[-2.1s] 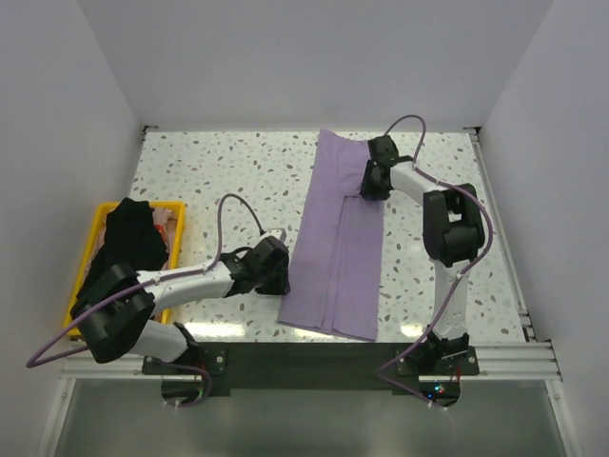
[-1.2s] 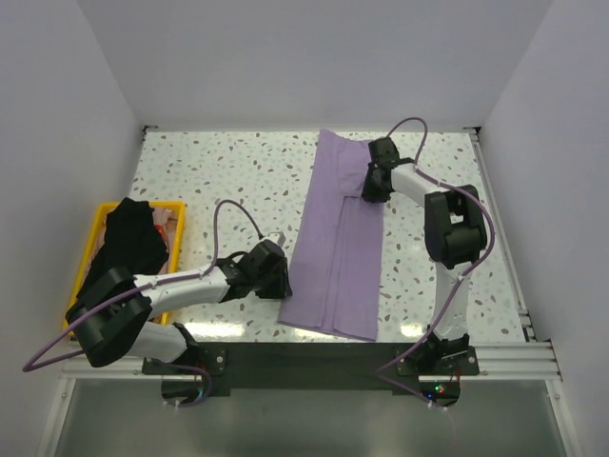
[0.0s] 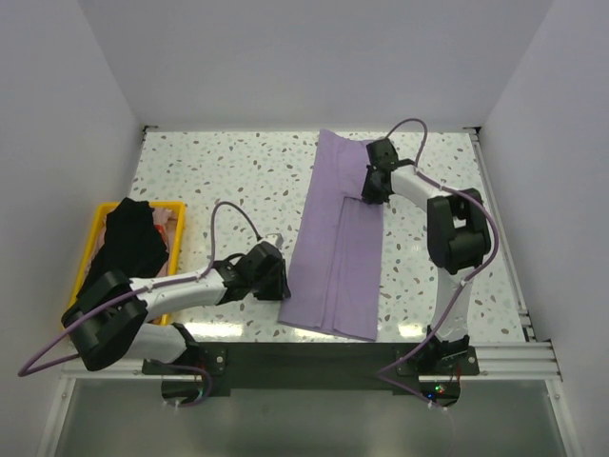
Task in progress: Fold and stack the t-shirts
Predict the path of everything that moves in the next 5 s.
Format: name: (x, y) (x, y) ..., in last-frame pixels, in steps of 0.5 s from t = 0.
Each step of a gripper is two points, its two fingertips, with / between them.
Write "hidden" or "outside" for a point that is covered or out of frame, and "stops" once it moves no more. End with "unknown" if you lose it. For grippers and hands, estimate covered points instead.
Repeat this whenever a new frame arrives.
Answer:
robot's left gripper: (281, 294)/(289, 294) (276, 296)/(288, 296) (300, 285)/(311, 289) (324, 312)/(334, 317) (329, 321)/(338, 326) (332, 323)/(340, 328) (334, 323)/(341, 327) stops
robot's right gripper: (367, 201)/(369, 202) (361, 202)/(381, 208) (349, 261)/(365, 262) (365, 262)/(382, 265) (373, 264)/(389, 268) (373, 268)/(389, 272) stops

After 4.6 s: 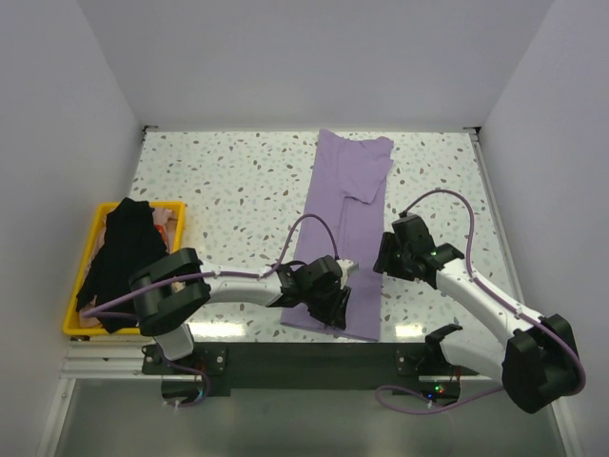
robot's left gripper: (337, 323)/(345, 327) (338, 324)/(344, 327) (341, 327)/(341, 327) (339, 320)/(339, 320) (334, 321)/(334, 321) (331, 323)/(331, 323) stops
robot's right gripper: (375, 268)/(391, 272) (375, 268)/(391, 272) (375, 267)/(391, 271) (375, 267)/(391, 271) (372, 261)/(388, 265) (352, 243)/(365, 245) (345, 229)/(354, 230) (346, 221)/(352, 221) (344, 217)/(351, 217) stops

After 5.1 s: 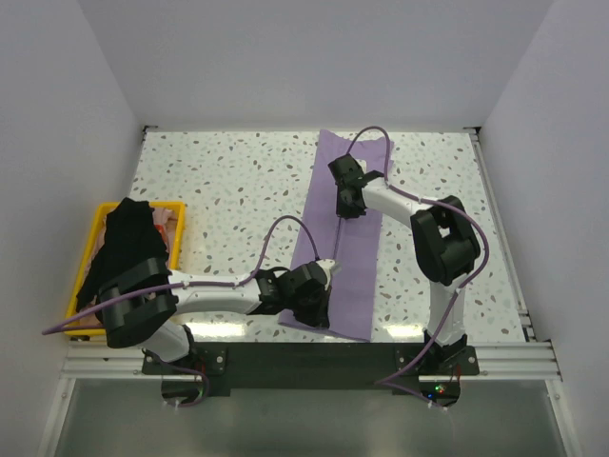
robot's left gripper: (328, 325)/(328, 325) (326, 325)/(326, 325) (324, 326)/(324, 326) (316, 321)/(322, 323) (332, 311)/(332, 311) (342, 313)/(342, 313) (350, 303)/(350, 303) (338, 318)/(338, 318) (333, 314)/(334, 315) (296, 297)/(300, 298) (289, 310)/(296, 312)
robot's right gripper: (346, 216)/(347, 216) (345, 213)/(345, 213) (341, 214)/(346, 214) (346, 203)/(360, 205) (363, 241)/(374, 244) (365, 227)/(374, 230) (365, 215)/(376, 219) (369, 217)/(386, 223) (379, 256)/(397, 262) (380, 316)/(392, 321) (376, 325)/(387, 331)

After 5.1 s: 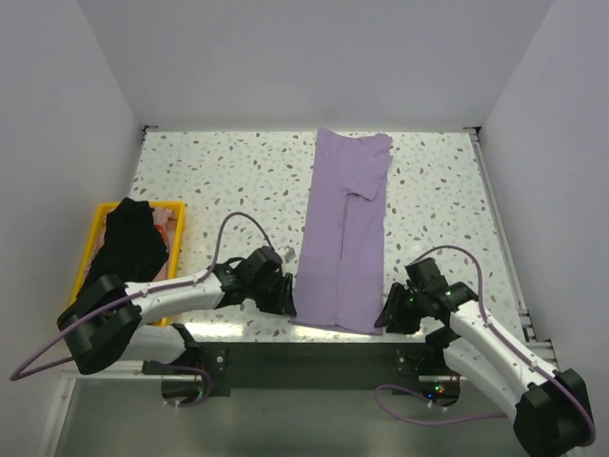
purple t-shirt: (344, 234) (344, 235) (344, 236) (346, 230) (346, 217) (346, 206) (347, 201) stops
robot's left gripper: (288, 312)/(295, 314) (290, 317)/(294, 317) (293, 321)/(293, 321) (298, 317)/(298, 317) (316, 265)/(316, 265) (315, 223)/(315, 223) (316, 205)/(316, 205) (313, 196)/(313, 196) (307, 194)/(314, 193) (313, 188)/(314, 188) (321, 194)/(321, 194)
robot's right gripper: (376, 325)/(385, 330) (373, 326)/(379, 329) (375, 324)/(375, 324) (379, 320)/(379, 320) (373, 263)/(373, 263) (377, 228)/(377, 228) (376, 217)/(376, 217) (378, 207)/(378, 207) (378, 197)/(388, 204) (366, 187)/(380, 193) (357, 201)/(368, 205)

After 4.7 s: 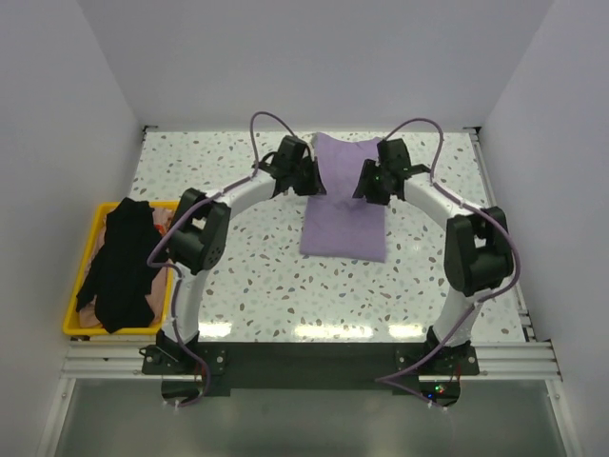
purple t-shirt: (347, 199) (347, 199) (346, 200) (344, 203) (341, 205) (331, 217) (322, 226) stops
robot's left gripper: (325, 192)/(325, 192) (314, 193)/(314, 193) (314, 193)/(314, 193) (314, 194)/(314, 194) (303, 206)/(303, 206) (279, 235)/(279, 235) (272, 234)/(276, 233) (256, 267)/(268, 264) (260, 277)/(273, 274) (262, 279)/(271, 277) (268, 283)/(272, 281)
robot's right gripper: (355, 196)/(367, 200) (362, 199)/(374, 204) (364, 199)/(380, 205) (366, 200)/(384, 204) (357, 208)/(375, 210) (338, 235)/(356, 236) (346, 234)/(367, 239) (348, 271)/(364, 277) (351, 293)/(362, 301) (343, 295)/(350, 301) (346, 295)/(349, 298)

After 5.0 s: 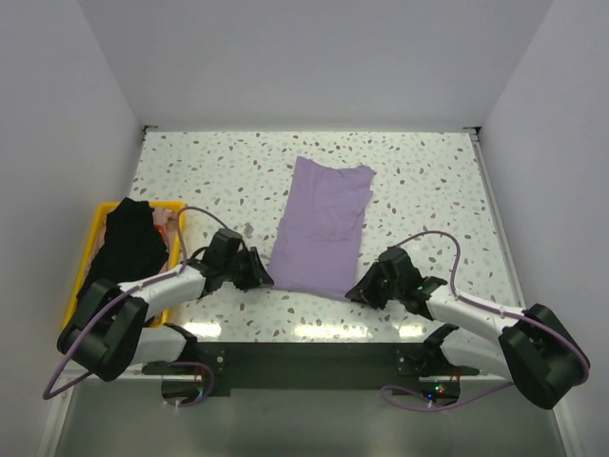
purple t-shirt: (320, 229) (323, 235) (327, 238) (332, 241) (335, 236) (335, 224) (334, 212) (333, 206) stops
robot's left gripper: (269, 283)/(272, 282) (277, 292)/(277, 292) (279, 304)/(279, 304) (289, 284)/(289, 284) (301, 242)/(301, 242) (311, 199)/(311, 199) (313, 165)/(313, 165) (304, 154)/(310, 150) (298, 176)/(301, 175) (309, 181)/(309, 181) (302, 194)/(302, 194)
robot's right gripper: (346, 295)/(349, 298) (353, 300)/(353, 300) (365, 319)/(365, 319) (369, 307)/(369, 307) (368, 262)/(368, 262) (371, 219)/(371, 219) (370, 192)/(370, 192) (376, 183)/(378, 184) (362, 176)/(372, 182) (353, 204)/(361, 208) (364, 201)/(371, 206)

